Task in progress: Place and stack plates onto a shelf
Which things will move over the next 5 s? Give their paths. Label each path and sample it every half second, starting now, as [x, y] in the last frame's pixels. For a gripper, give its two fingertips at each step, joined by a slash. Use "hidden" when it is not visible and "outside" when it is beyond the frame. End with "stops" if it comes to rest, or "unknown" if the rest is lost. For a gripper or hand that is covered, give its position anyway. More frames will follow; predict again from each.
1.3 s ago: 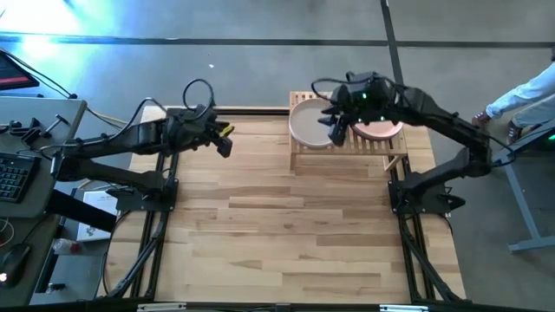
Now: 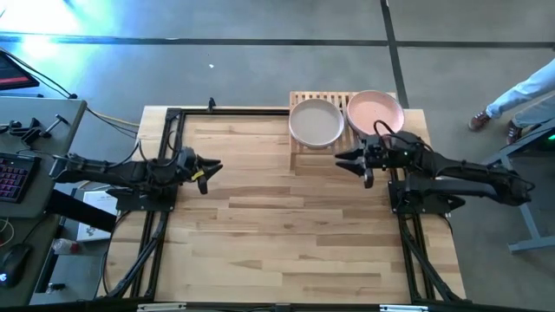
robot's right gripper: [335, 162]/[335, 156] [341, 174]/[339, 169] [343, 180]/[340, 174] [341, 182]/[339, 177] [340, 186]/[338, 181] [343, 188]/[342, 183] [351, 183]/[349, 178] stops

